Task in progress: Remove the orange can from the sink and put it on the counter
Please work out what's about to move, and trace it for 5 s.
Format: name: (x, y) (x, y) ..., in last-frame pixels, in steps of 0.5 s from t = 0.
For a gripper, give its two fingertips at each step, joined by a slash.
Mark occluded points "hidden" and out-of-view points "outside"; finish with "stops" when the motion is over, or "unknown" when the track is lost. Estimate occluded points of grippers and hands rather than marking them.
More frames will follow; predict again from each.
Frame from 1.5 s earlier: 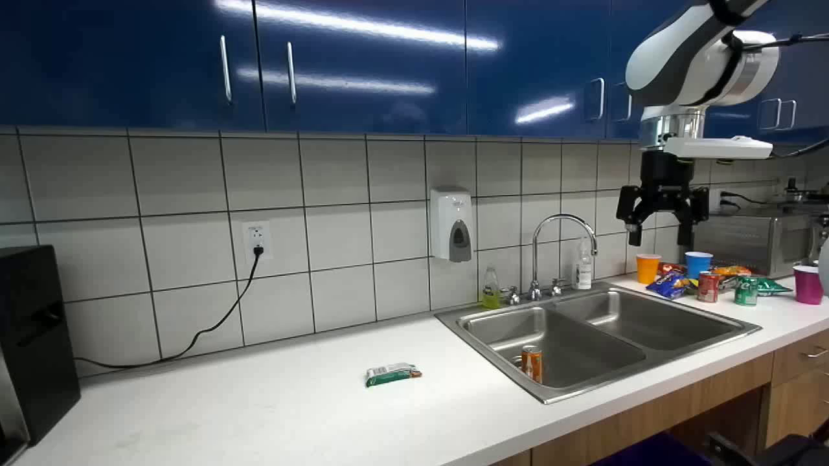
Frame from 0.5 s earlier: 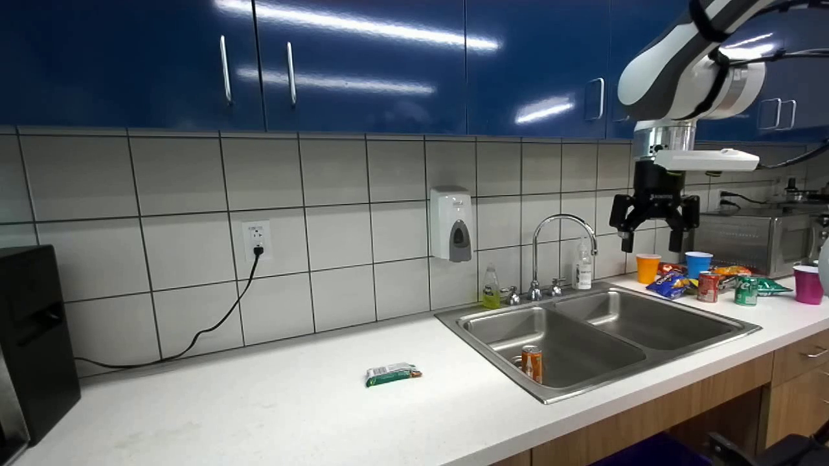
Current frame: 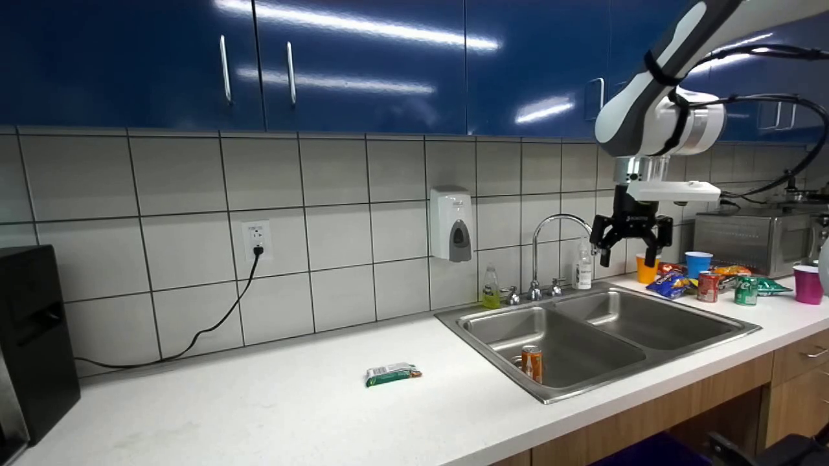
gripper: (647, 266)/(607, 267) (630, 295)/(592, 296) (609, 313)/(575, 315) (596, 331)/(563, 335) (579, 344)/(548, 348) (564, 350)/(534, 354) (554, 354)/(525, 358) (548, 354)/(520, 358) (542, 358)/(522, 361) (540, 358)/(522, 360) (542, 350)/(523, 353)

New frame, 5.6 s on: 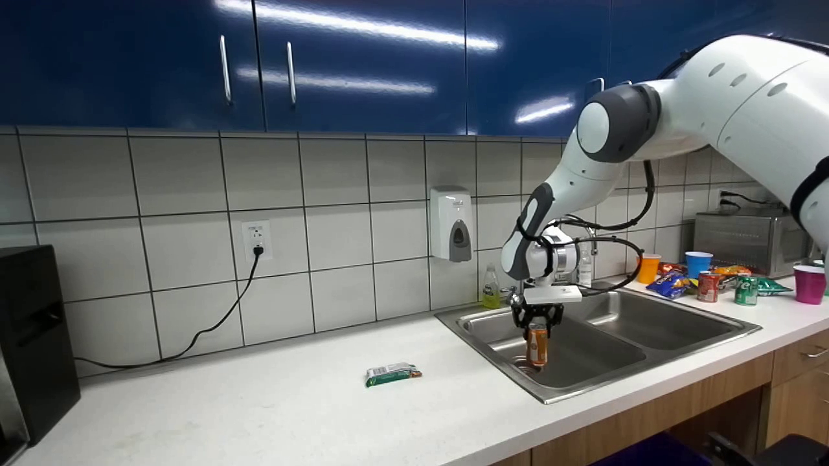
orange can: (538, 346) (548, 341) (559, 336) (558, 333) (545, 344) (530, 357) (517, 366) (514, 379) stops
gripper: (547, 336)/(527, 338) (559, 329)/(538, 331) (571, 325)/(549, 328) (570, 319)/(548, 322) (555, 331)/(533, 335) (535, 344)/(515, 350) (525, 352)/(505, 359) (523, 364)/(503, 372) (522, 364)/(500, 373) (528, 363)/(498, 374) (526, 356)/(496, 367)

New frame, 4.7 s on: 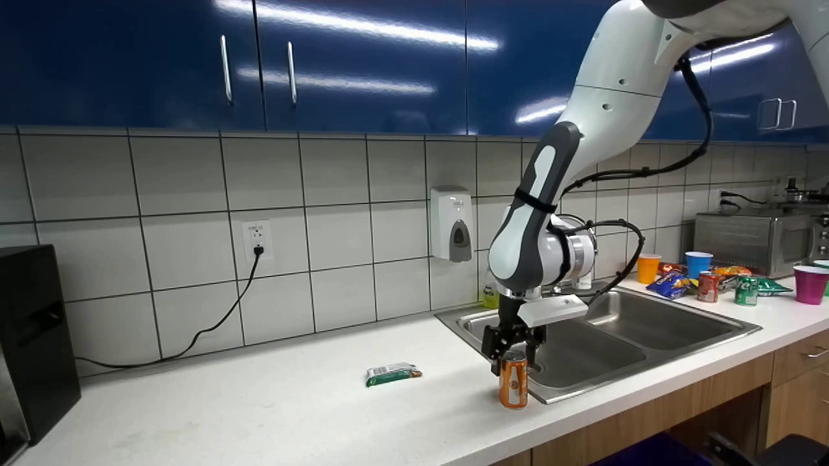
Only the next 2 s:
gripper: (527, 361)/(497, 373) (526, 354)/(497, 365) (526, 344)/(497, 355) (526, 329)/(496, 340) (533, 318)/(503, 328)

